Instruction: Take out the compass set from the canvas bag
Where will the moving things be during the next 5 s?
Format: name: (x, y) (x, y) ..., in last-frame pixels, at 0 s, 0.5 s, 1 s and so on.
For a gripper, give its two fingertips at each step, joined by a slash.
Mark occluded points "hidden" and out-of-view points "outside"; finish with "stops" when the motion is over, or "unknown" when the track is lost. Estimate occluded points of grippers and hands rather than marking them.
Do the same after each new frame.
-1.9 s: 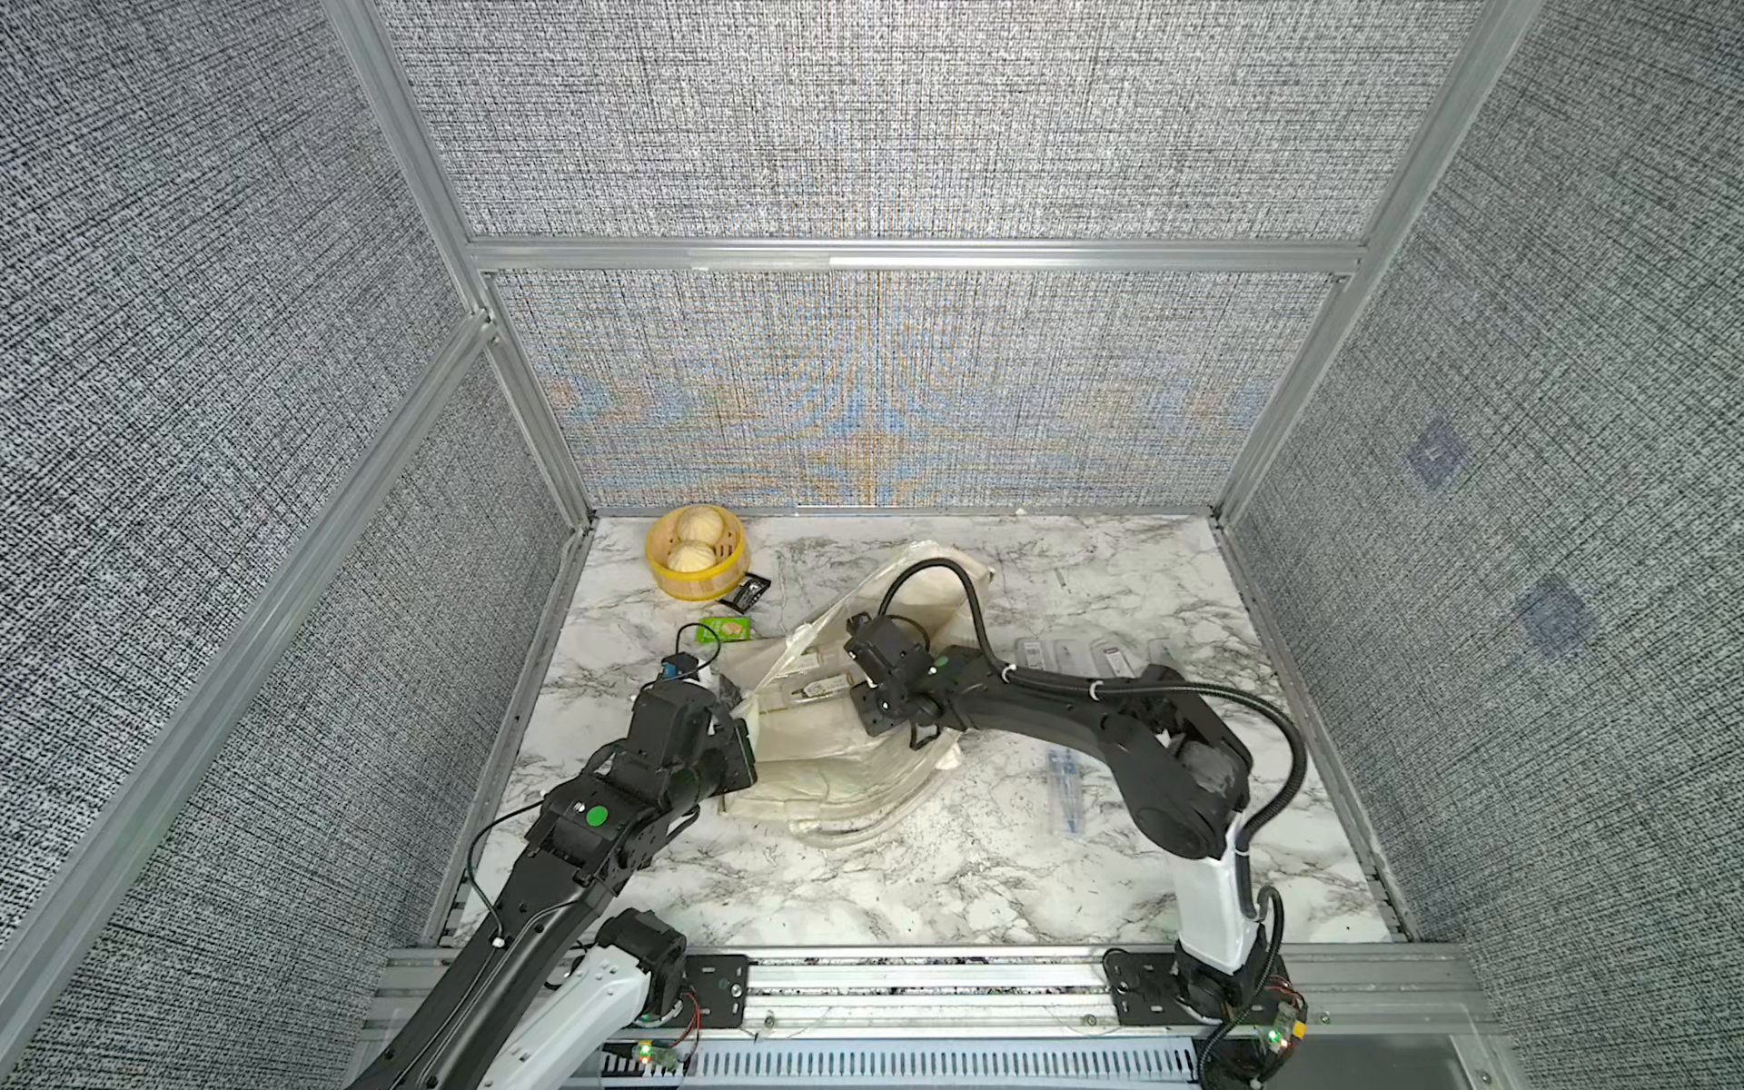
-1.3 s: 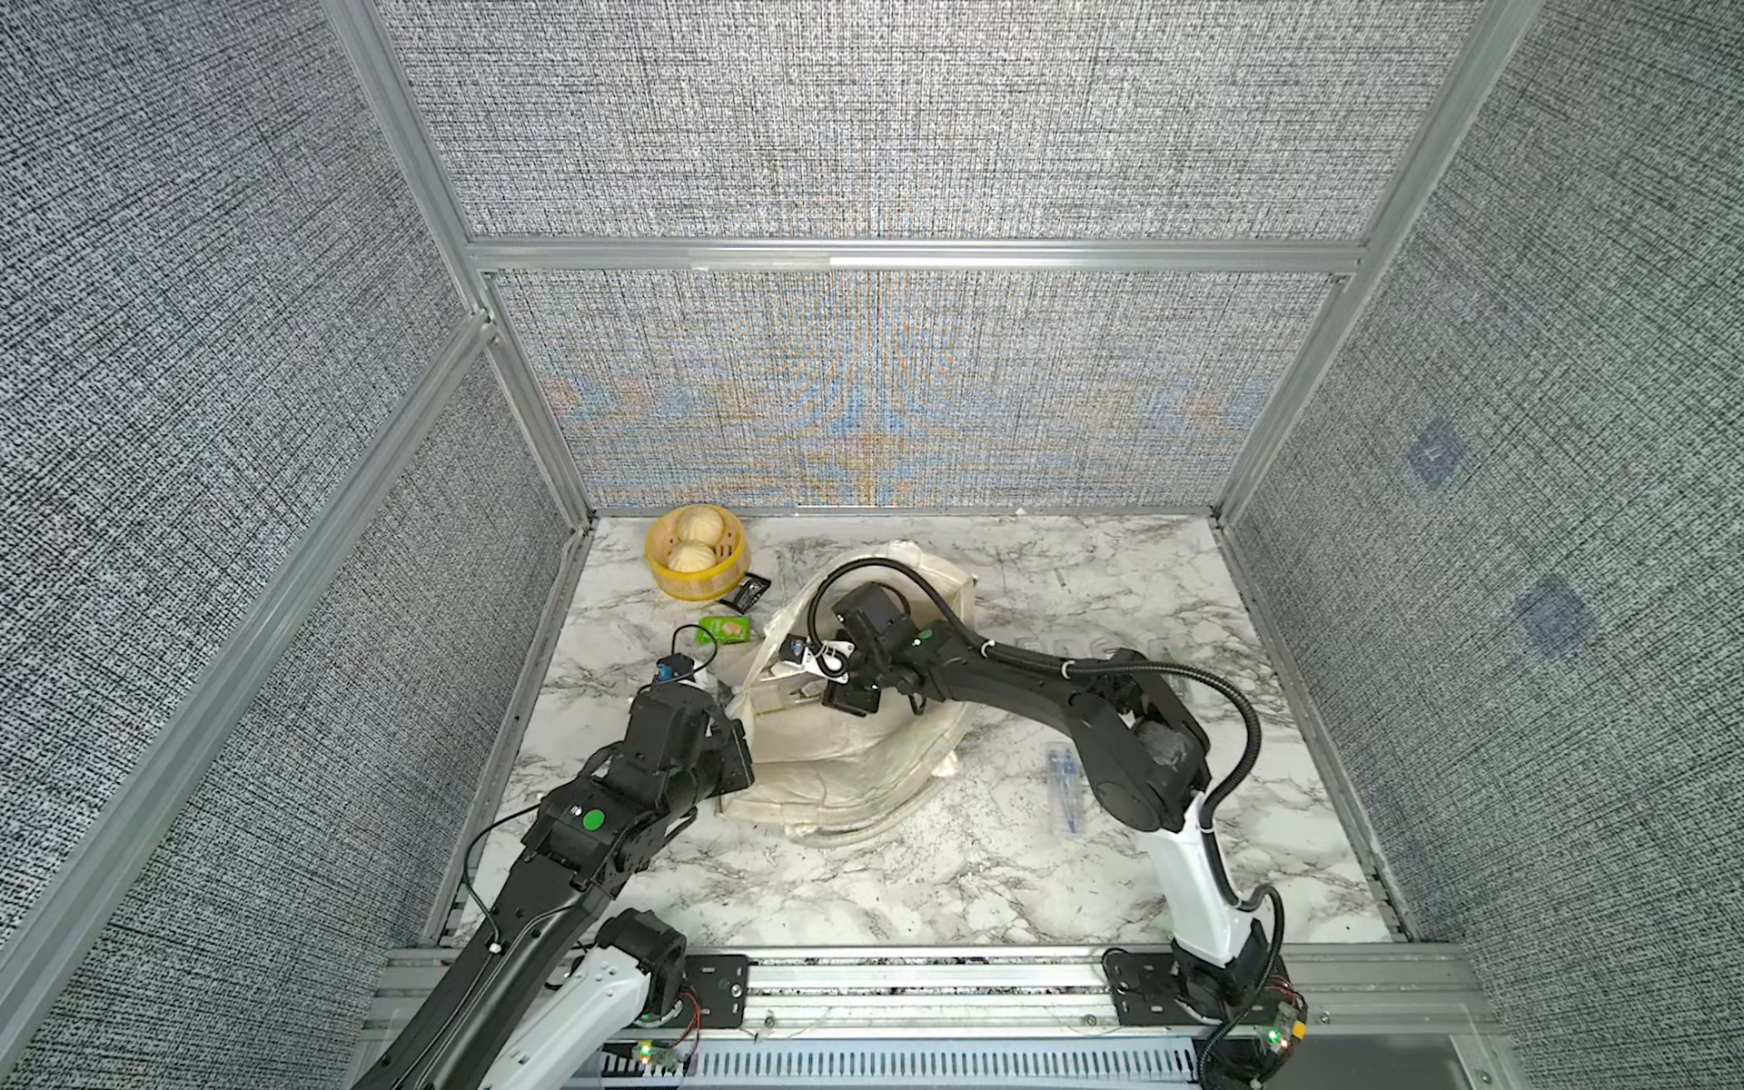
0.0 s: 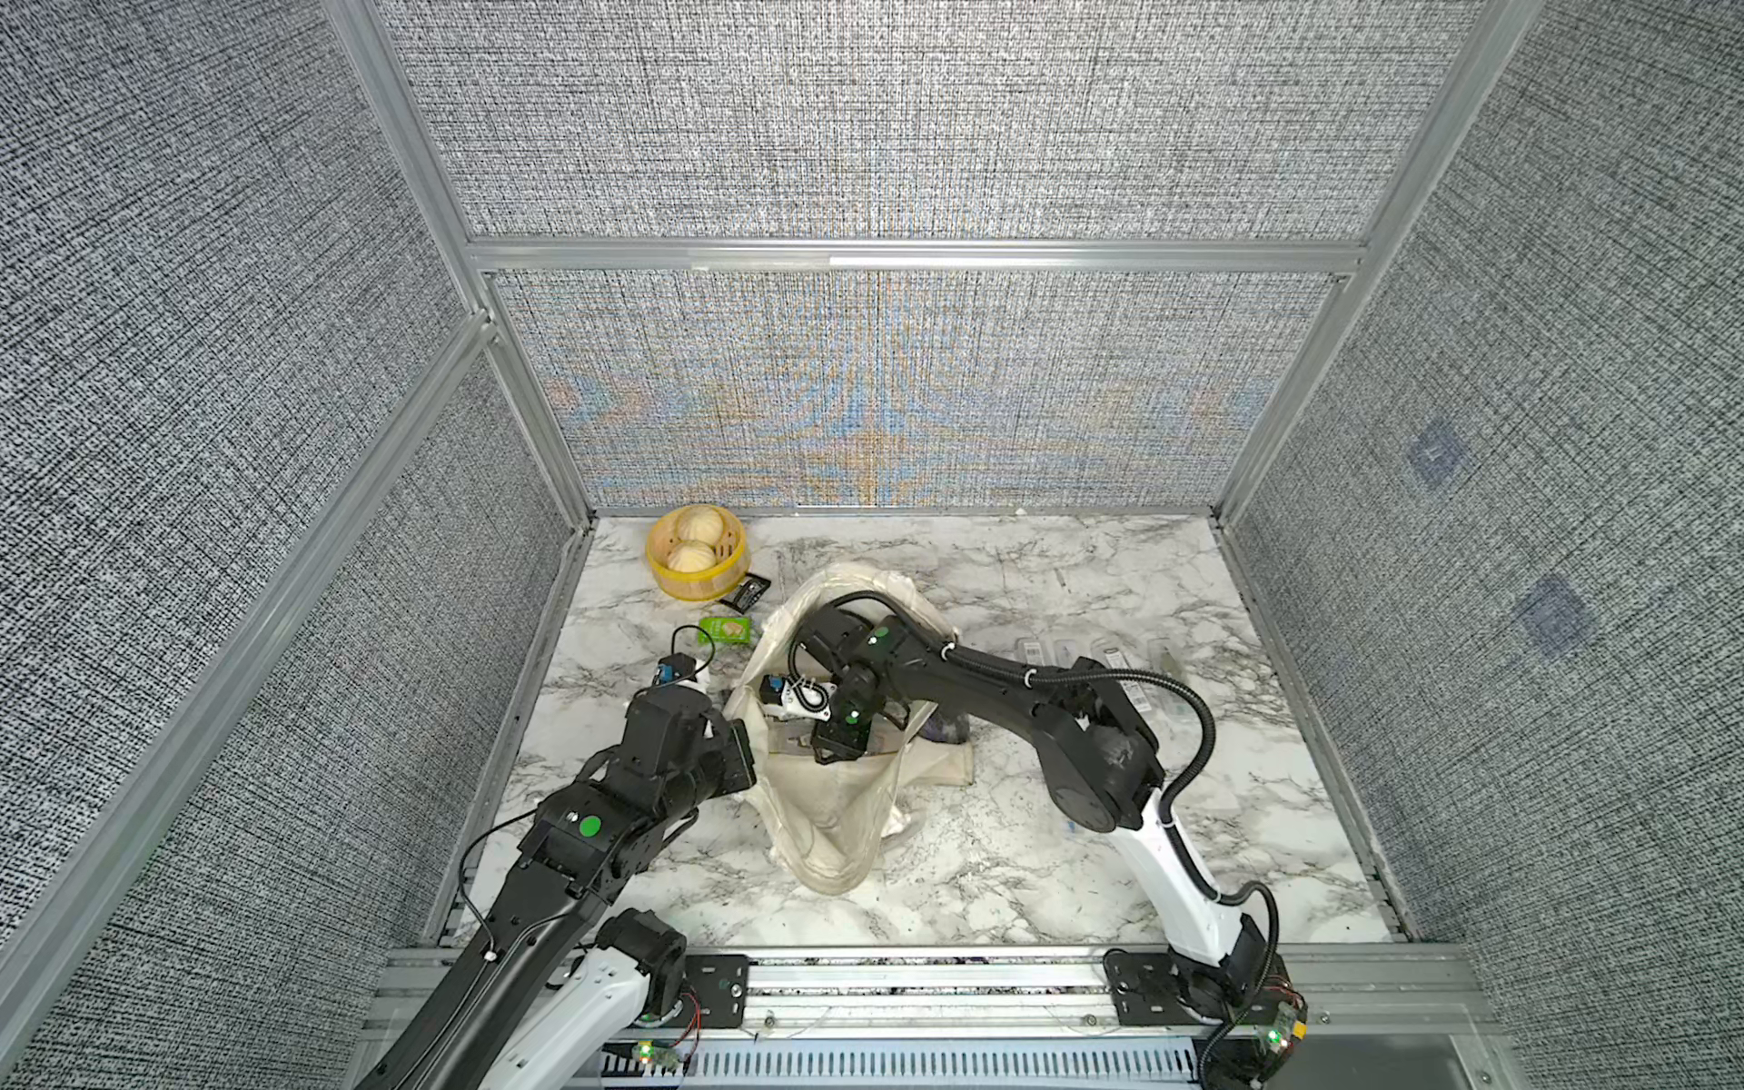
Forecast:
clear compass case with white label: hidden hidden hidden (826, 728) hidden hidden hidden hidden (846, 717) (849, 706) (840, 684)
robot's right gripper: (820, 760)/(827, 732) (814, 761)/(830, 731) (800, 759)/(824, 726) (801, 744)/(824, 719) (805, 742)/(828, 717) (805, 748)/(828, 715) (813, 731)/(832, 706) (823, 721)/(840, 699) (820, 709)/(838, 686) (806, 704)/(824, 682) (803, 715)/(823, 692)

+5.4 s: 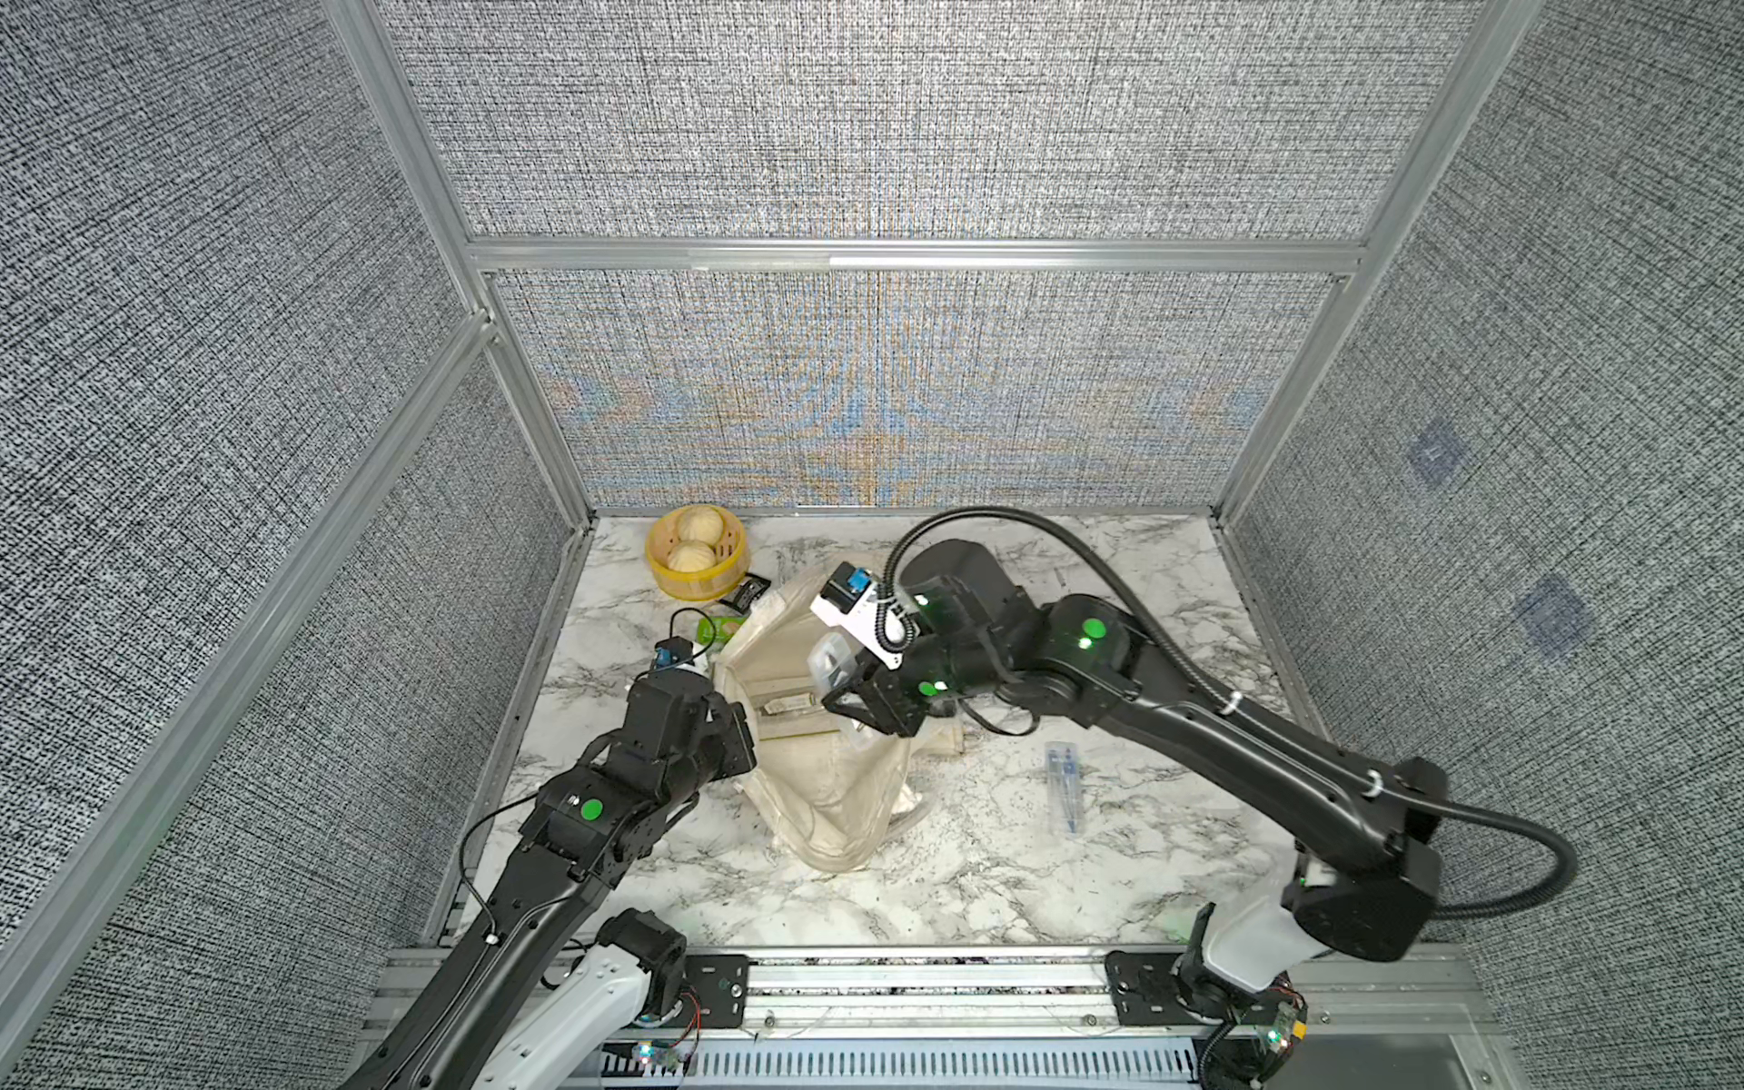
clear compass case with white label: (834, 668) (1024, 641) (1111, 744) (1106, 790) (1104, 788) (1104, 788) (1101, 785) (1101, 780) (1101, 779) (1101, 779) hidden
robot's right gripper: (828, 701)/(847, 673) (1001, 659)/(1029, 643) (1102, 737)/(1135, 736) (1091, 776)/(1121, 778) (1086, 777)/(1121, 780) (1083, 775)/(1124, 778) (1079, 773)/(1121, 777) (1085, 737)/(1130, 741) (935, 733)/(957, 690) (822, 752)/(816, 709) (795, 734)/(788, 696)

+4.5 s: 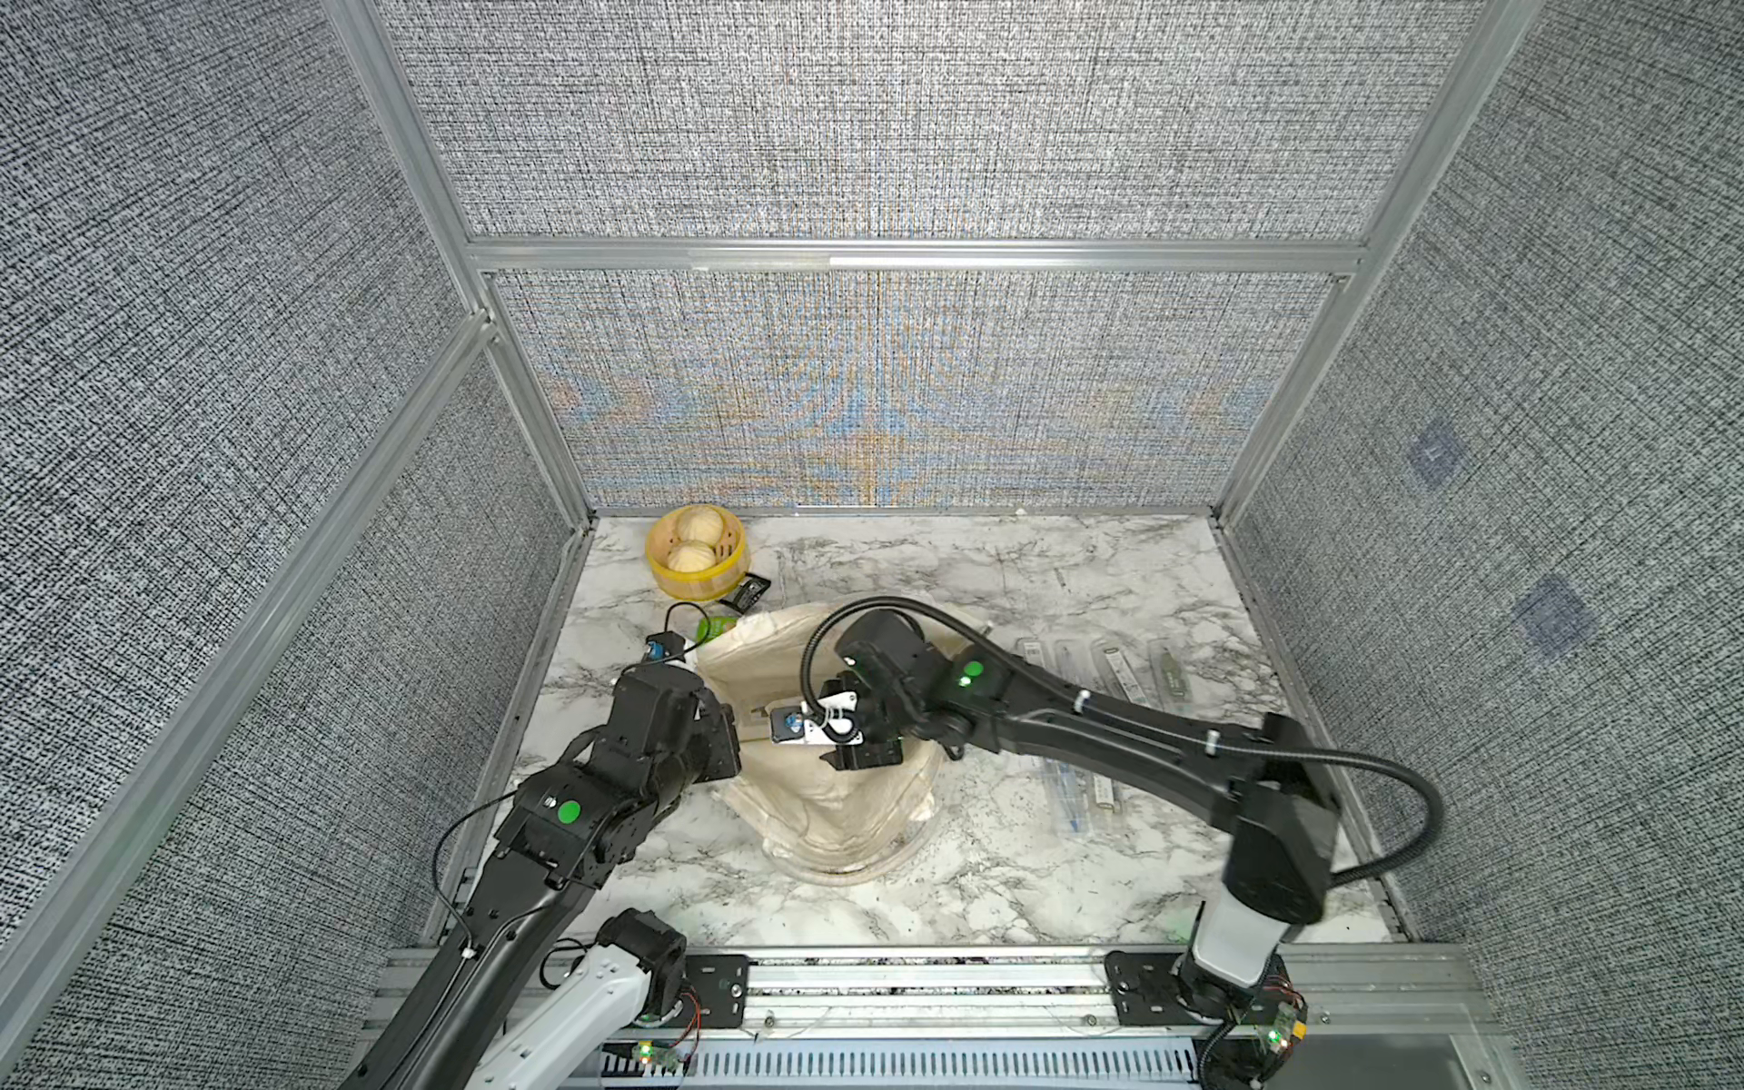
clear compass case with white label: (782, 717) (771, 711) (760, 714) (763, 718) (772, 730) (777, 732) (777, 724) (777, 715) (788, 708) (828, 708) (877, 706)
robot's right gripper: (825, 754)/(819, 710) (796, 735)/(789, 696) (787, 732)/(781, 689) (788, 738)/(787, 705) (806, 741)/(809, 710) (780, 752)/(786, 708) (776, 754)/(782, 724) (790, 735)/(799, 708) (807, 732)/(818, 704) (839, 747)/(852, 715) (978, 720)/(1002, 690)

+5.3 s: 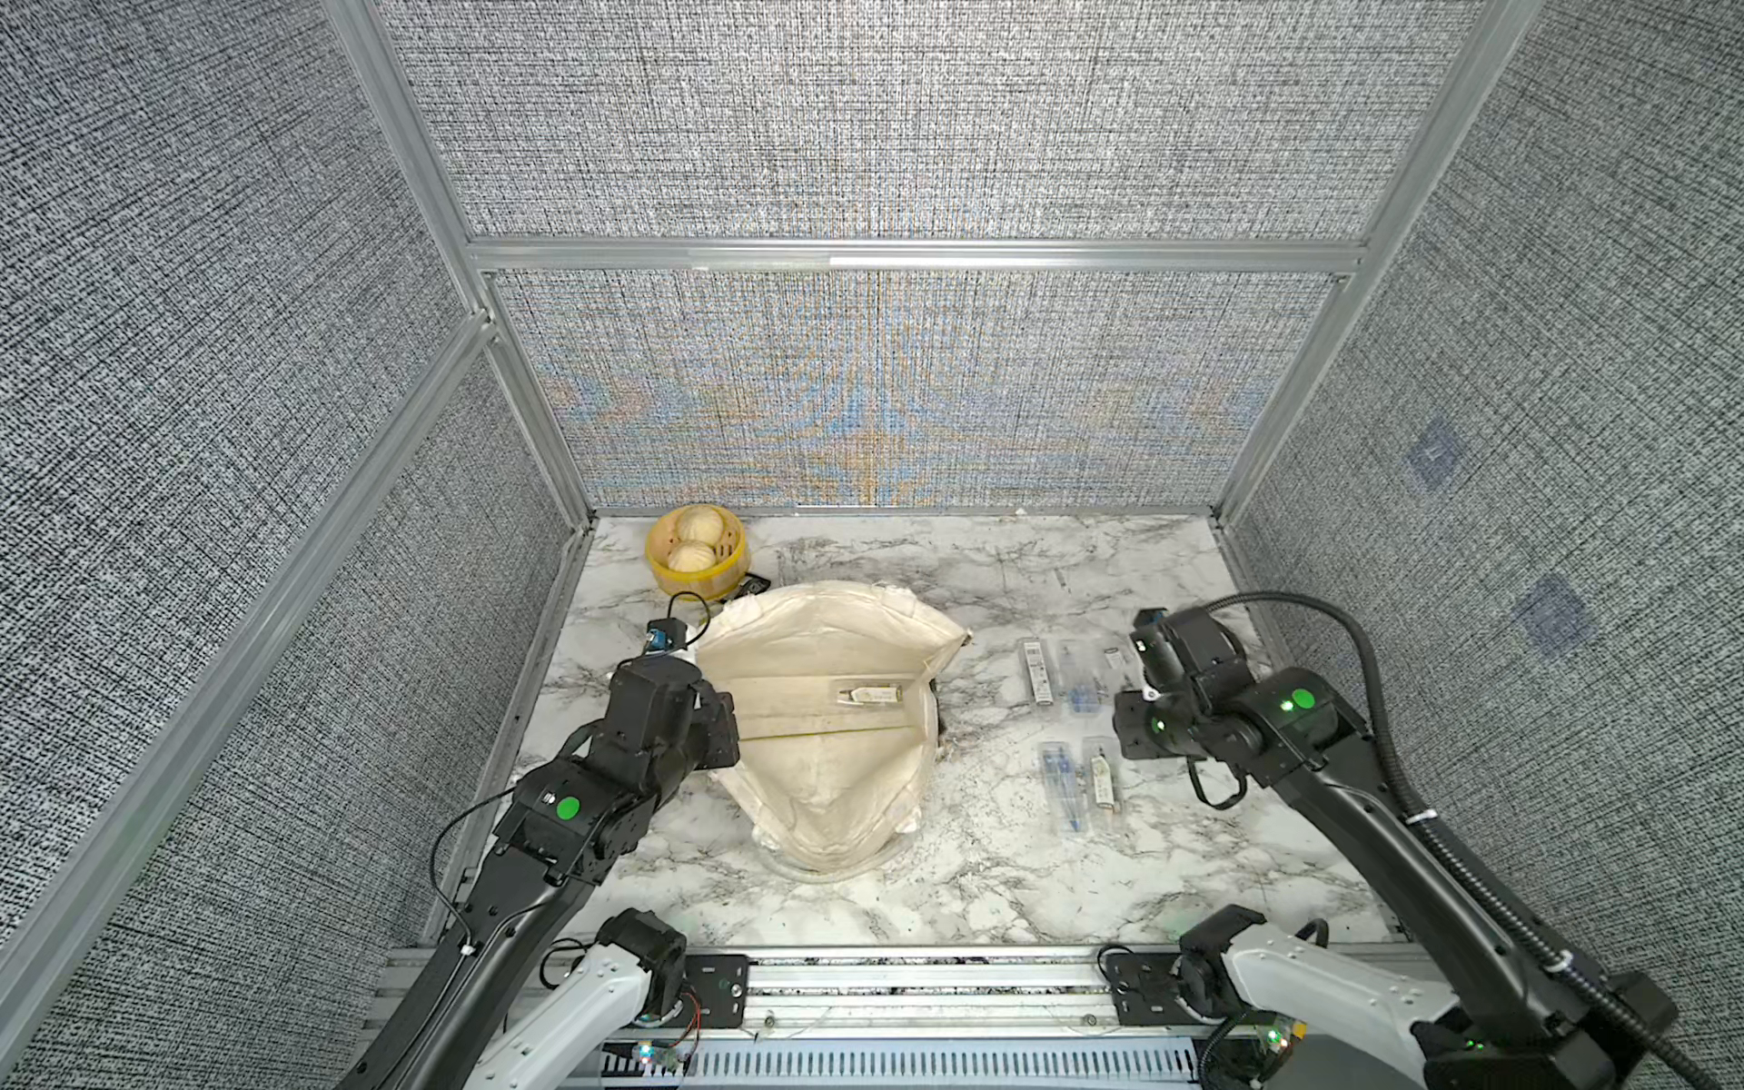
robot's right gripper: (1118, 723)/(1154, 720) (1129, 798)/(1159, 814) (1131, 783)/(1167, 806) (1129, 767)/(1168, 793) (1127, 754)/(1166, 779) (1096, 680)/(1132, 686) (879, 739)/(886, 694) (850, 719)/(847, 688) (867, 720)/(867, 686) (864, 719)/(867, 676) (846, 733)/(853, 705)

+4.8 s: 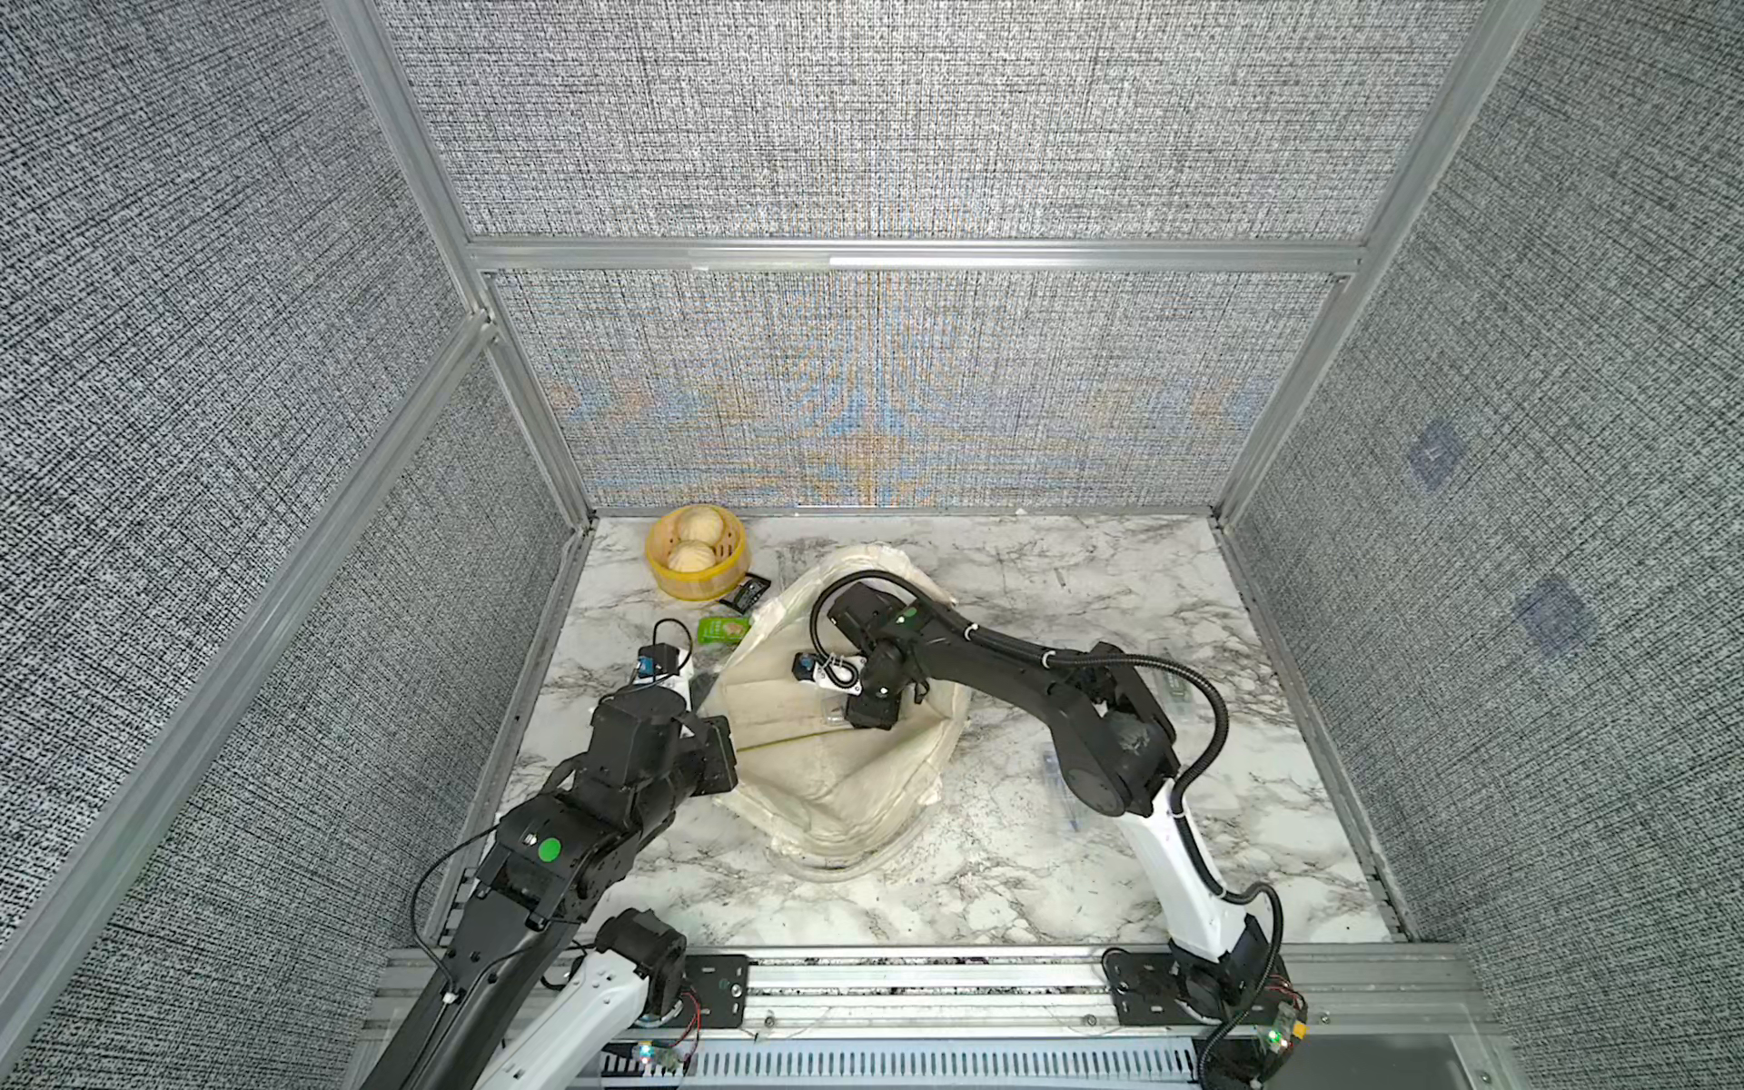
cream canvas bag: (837, 706) (837, 706) (836, 705) (833, 704) (830, 709) (825, 725) (820, 741) (814, 724) (812, 714) stops
robot's left gripper: (724, 727)/(726, 727) (726, 726)/(728, 726) (726, 726)/(728, 726) (727, 726)/(729, 726) (725, 725)/(726, 725) (727, 738)/(729, 738) (728, 780)/(730, 779) (725, 778)/(726, 777) (726, 774)/(728, 774) (726, 775)/(727, 775) (719, 763)/(721, 762)
robot's right gripper: (857, 726)/(863, 692) (838, 729)/(847, 704) (845, 742)/(858, 687) (839, 736)/(852, 705) (812, 745)/(830, 715) (836, 734)/(860, 700) (856, 771)/(873, 731) (819, 736)/(842, 690) (820, 745)/(840, 709) (810, 741)/(824, 718) (808, 736)/(823, 716)

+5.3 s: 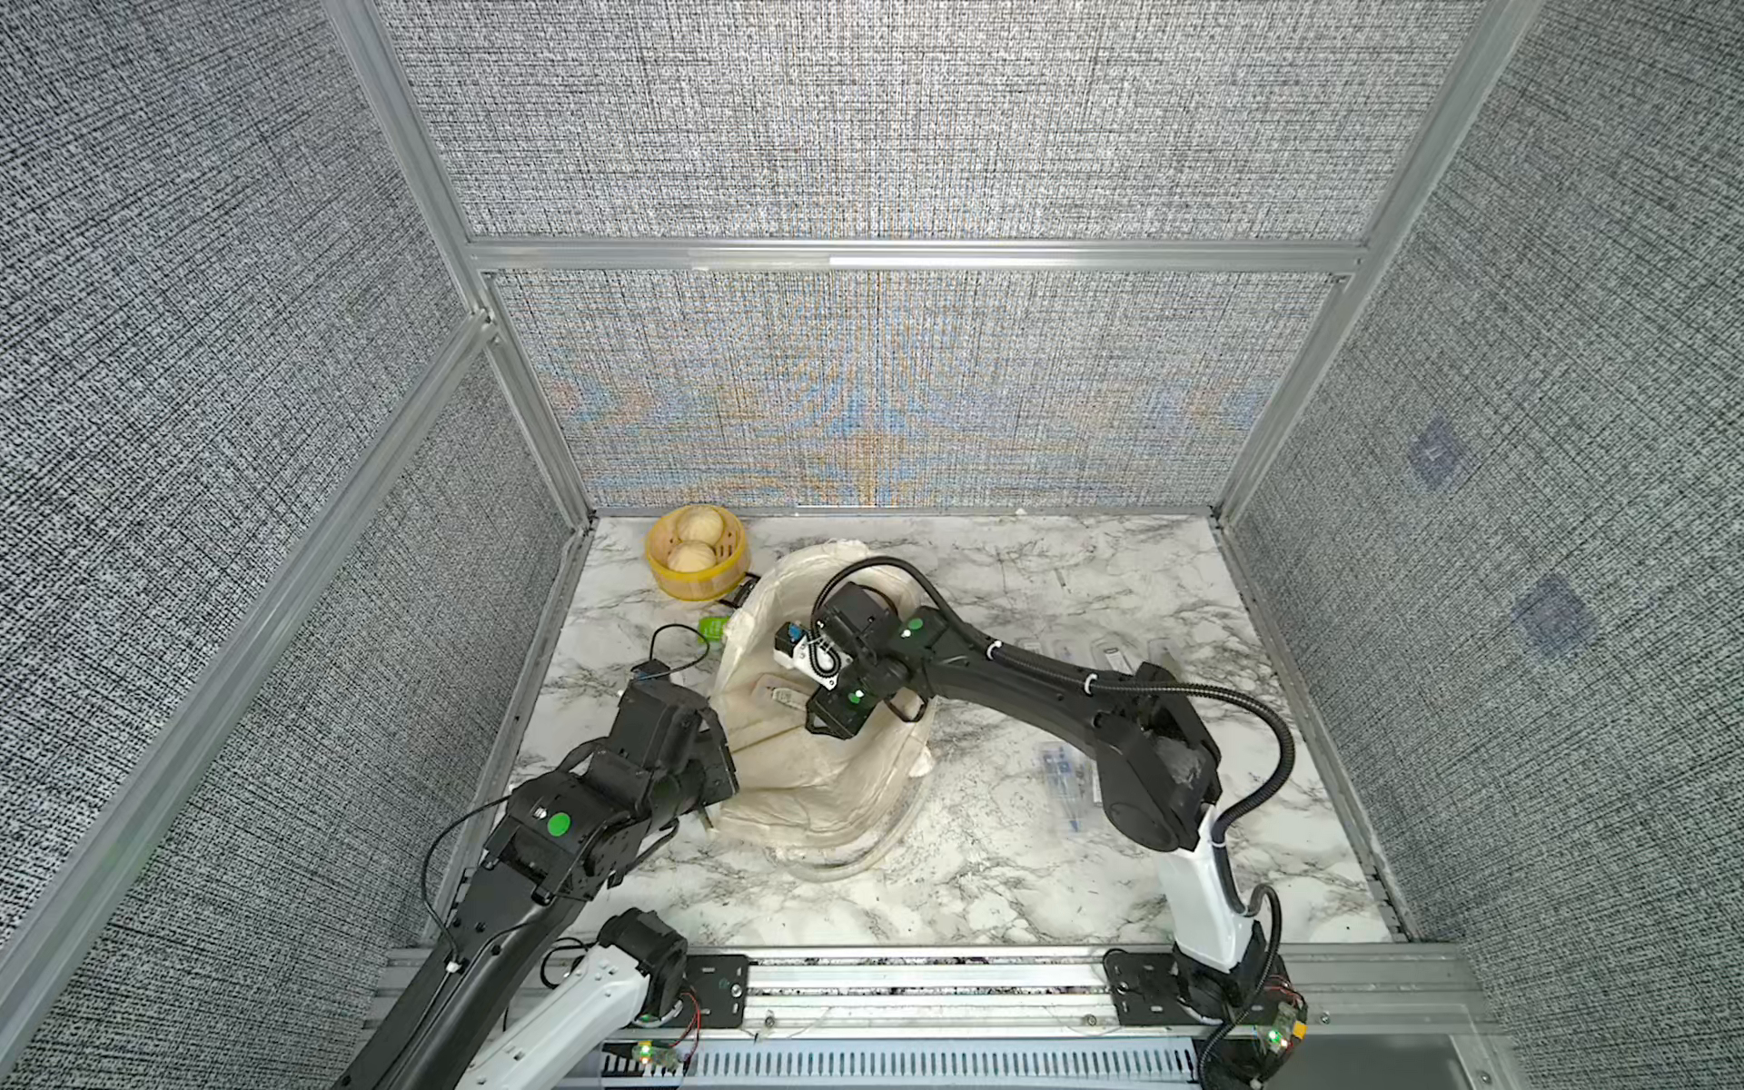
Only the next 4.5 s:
clear compass case with white label: (793, 700) (819, 720) (979, 717) hidden (1196, 783) (1199, 792) (1204, 783) (1191, 780) stops
robot's left gripper: (718, 757)/(720, 756) (711, 739)/(713, 739) (709, 734)/(711, 734) (711, 730)/(712, 730) (714, 732)/(715, 732) (715, 730)/(716, 730) (719, 724)/(721, 724) (720, 722)/(722, 722) (722, 715)/(724, 715) (712, 709)/(714, 708)
robot's right gripper: (811, 727)/(827, 705) (846, 749)/(862, 723) (988, 766)/(1011, 743) (1141, 765)/(1172, 779) (1179, 780)/(1201, 807) (1176, 773)/(1208, 816) (1195, 756)/(1234, 800) (1170, 741)/(1207, 777) (1176, 688)/(1218, 719) (967, 676)/(1015, 672)

